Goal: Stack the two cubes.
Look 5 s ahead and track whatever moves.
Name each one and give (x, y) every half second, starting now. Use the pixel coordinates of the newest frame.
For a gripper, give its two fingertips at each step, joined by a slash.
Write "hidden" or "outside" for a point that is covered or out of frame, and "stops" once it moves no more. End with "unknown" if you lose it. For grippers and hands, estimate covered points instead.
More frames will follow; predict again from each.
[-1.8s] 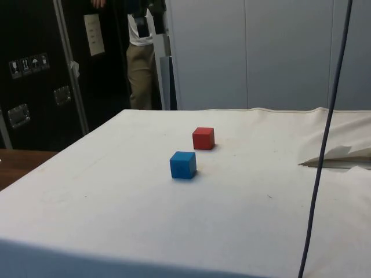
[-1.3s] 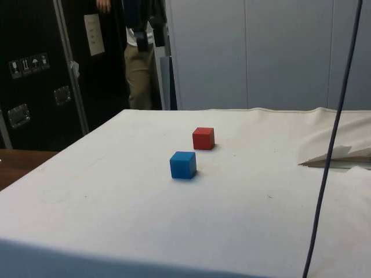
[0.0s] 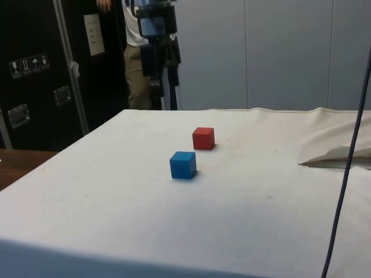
robot gripper: (158, 96)/(174, 85) (157, 111)/(175, 99) (155, 124)/(173, 110) (156, 134)/(173, 120) (160, 144)/(175, 129) (164, 154)/(177, 138) (169, 158)/(182, 142) (174, 162)/(187, 145) (176, 166)/(189, 149) (178, 171)/(190, 152) (180, 172)/(189, 158)

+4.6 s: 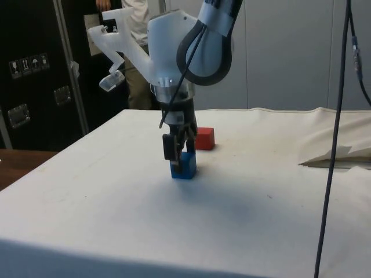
blue cube: (183, 165) (184, 164) (184, 156) (185, 140) (185, 126) (187, 122) (195, 120) (199, 117) stops
robot gripper: (178, 171)/(191, 153) (181, 172)/(188, 159) (180, 164)/(188, 152) (181, 148)/(189, 136) (181, 135)/(189, 123) (184, 130)/(191, 120) (193, 127)/(198, 117) (197, 123)/(202, 114) stops

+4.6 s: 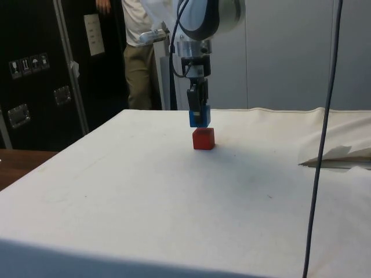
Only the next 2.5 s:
robot gripper: (198, 122)/(203, 114) (199, 124)/(203, 116) (199, 126)/(204, 118) (200, 129)/(205, 120) (193, 118)/(201, 110) (187, 108)/(197, 100)

